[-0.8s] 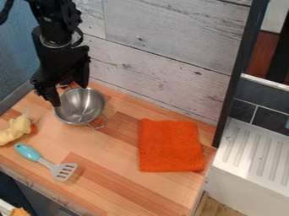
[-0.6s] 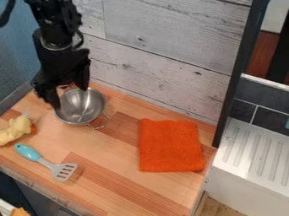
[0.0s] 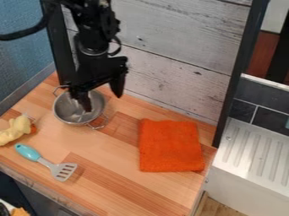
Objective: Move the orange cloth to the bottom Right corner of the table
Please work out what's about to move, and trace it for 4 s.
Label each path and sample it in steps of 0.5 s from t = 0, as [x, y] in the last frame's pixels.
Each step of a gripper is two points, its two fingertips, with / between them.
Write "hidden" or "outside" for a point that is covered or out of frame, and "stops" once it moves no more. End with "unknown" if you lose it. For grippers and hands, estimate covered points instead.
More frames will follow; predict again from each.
orange cloth: [170, 146] [170, 146] [170, 146] [170, 146] [166, 152] [161, 160] [158, 173] [156, 191] [152, 199]
black robot gripper: [89, 111]/[119, 97] [124, 120]/[157, 112] [143, 135]/[176, 131] [153, 144]/[186, 142] [150, 153]/[183, 152] [145, 164]/[179, 163] [141, 180]/[176, 179] [138, 197]/[175, 198] [135, 205]/[173, 207]

